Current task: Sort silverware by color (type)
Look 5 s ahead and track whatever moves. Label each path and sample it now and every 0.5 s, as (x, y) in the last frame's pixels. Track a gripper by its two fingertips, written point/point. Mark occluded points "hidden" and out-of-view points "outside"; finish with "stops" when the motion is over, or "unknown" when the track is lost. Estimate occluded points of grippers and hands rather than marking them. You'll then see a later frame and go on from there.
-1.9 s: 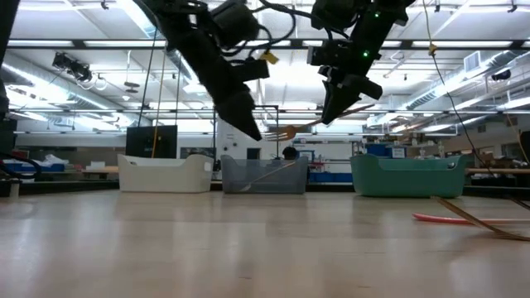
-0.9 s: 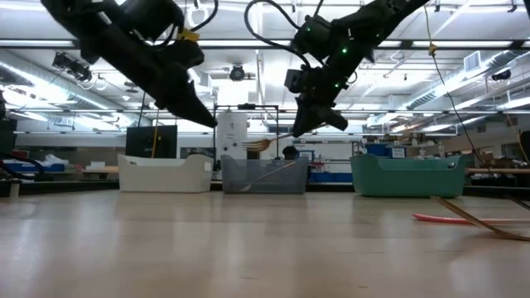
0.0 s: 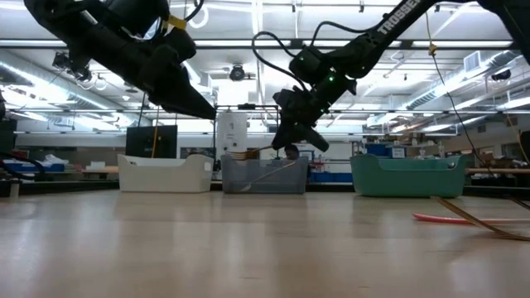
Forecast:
copper fork: (270, 148) (268, 147) (265, 171) stops
robot's left gripper: (215, 117)/(215, 114) (216, 116)/(216, 112) (215, 117)/(216, 113) (209, 125)/(210, 121) (182, 147)/(180, 144) (140, 140)/(126, 139) (69, 123)/(40, 115) outside outside outside outside
robot's right gripper: (274, 147)/(273, 145) (273, 145)/(272, 144) (275, 148)/(273, 144) (275, 145)/(274, 141) (270, 136)/(269, 134) (259, 112)/(260, 111) (265, 113)/(267, 114) (275, 116)/(277, 116) stops

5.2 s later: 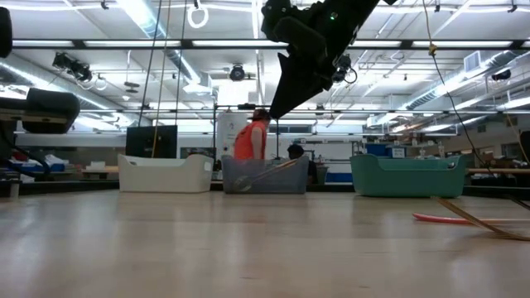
teal-handled fork: hidden (76, 172) (157, 136) (169, 140) (172, 144) hidden hidden hidden hidden hidden hidden
robot's left gripper: outside (61, 173)/(57, 174) (148, 137)/(148, 138) (164, 139)/(164, 140) (171, 142)/(171, 142) (163, 156)/(163, 157) (160, 164)/(161, 164) (163, 161)/(164, 166) (173, 145)/(173, 150) (179, 145)/(173, 146) (112, 145)/(96, 143)
robot's right gripper: (273, 116)/(276, 117) (290, 125)/(291, 125) (284, 125)/(284, 124) (276, 134)/(276, 133) (273, 133)/(273, 133) (274, 134)/(274, 134) (274, 134)/(274, 134) (274, 134)/(273, 134) (275, 135)/(275, 135) (278, 140)/(279, 140) (280, 142)/(281, 142)

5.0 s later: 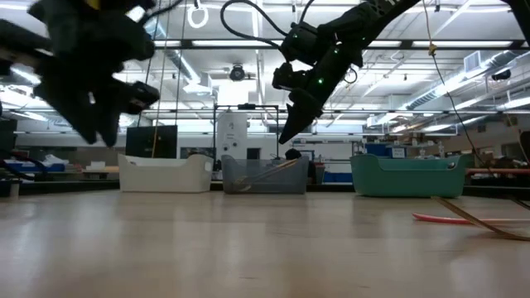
robot's left gripper: (112, 145)/(96, 143) (56, 149)/(13, 146) outside outside outside outside outside outside outside outside outside
robot's right gripper: (280, 142)/(281, 142) (276, 138)/(276, 138) (268, 132)/(268, 132) (265, 130)/(266, 130) (265, 130)/(266, 130) (265, 130)/(265, 130) (263, 129)/(264, 129) stops

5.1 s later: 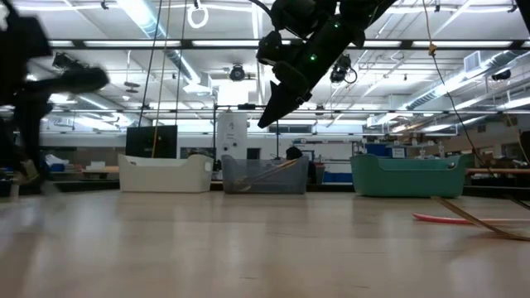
copper fork: (40, 180) (124, 160) (181, 156) (224, 154) (243, 137) (257, 112) (268, 95) (272, 88) (273, 87) (273, 89) (281, 105)
robot's left gripper: (32, 185)/(30, 186) (121, 163)/(121, 163) (176, 154)/(176, 155) (217, 160)/(217, 160) (238, 146)/(238, 145) (255, 116)/(255, 116) (270, 89)/(271, 88) (271, 87)/(272, 86) (273, 89)/(274, 79) (257, 97)/(258, 87) (221, 106)/(221, 101)
robot's right gripper: (261, 126)/(261, 126) (257, 115)/(257, 115) (262, 104)/(264, 101) (275, 104)/(275, 98) (293, 98)/(290, 90) (280, 91)/(274, 82) (278, 92)/(271, 84) (277, 90)/(274, 87) (276, 89)/(274, 88) (281, 94)/(279, 93) (287, 111)/(286, 110)

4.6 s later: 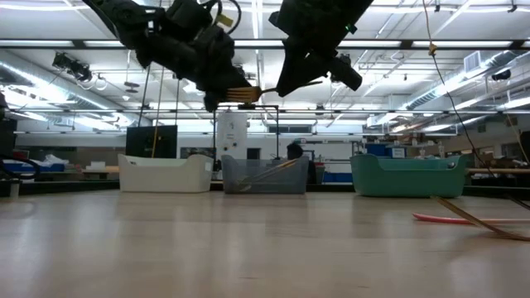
copper fork: (273, 89) (282, 107) (277, 119) (273, 129) (258, 115) (264, 89) (265, 85) (267, 84) (268, 89) (268, 109) (269, 129)
robot's left gripper: (254, 99)/(255, 90) (215, 110)/(215, 107) (188, 119)/(188, 120) (169, 133)/(167, 137) (179, 127)/(178, 132) (179, 127)/(179, 132) (192, 115)/(191, 120) (217, 98)/(214, 99) (212, 113)/(214, 113) (213, 101)/(215, 106) (216, 97)/(219, 101)
robot's right gripper: (280, 95)/(279, 93) (287, 113)/(285, 111) (282, 124)/(281, 123) (276, 133)/(275, 131) (258, 119)/(257, 118) (265, 91)/(264, 91) (276, 88)/(275, 88) (273, 82)/(272, 82) (269, 99)/(268, 99) (268, 111)/(268, 111) (270, 136)/(270, 136)

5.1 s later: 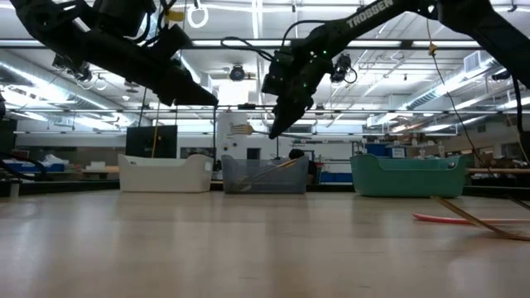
copper fork: (269, 134) (269, 125) (270, 129) (271, 140) (267, 151) (263, 169) (263, 175) (263, 177) (261, 180) stops
robot's left gripper: (215, 99)/(218, 103) (217, 95)/(218, 102) (212, 107)/(216, 108) (202, 125)/(207, 124) (199, 122)/(202, 120) (199, 121)/(201, 119) (162, 135)/(151, 127) (112, 138)/(91, 128) (10, 137)/outside outside outside
robot's right gripper: (270, 135)/(270, 136) (274, 123)/(273, 123) (268, 129)/(267, 128) (277, 144)/(277, 143) (268, 152)/(267, 151) (266, 162)/(263, 159) (265, 154)/(261, 147) (264, 149)/(261, 142) (267, 118)/(268, 113) (261, 99)/(264, 95) (260, 94)/(264, 90)

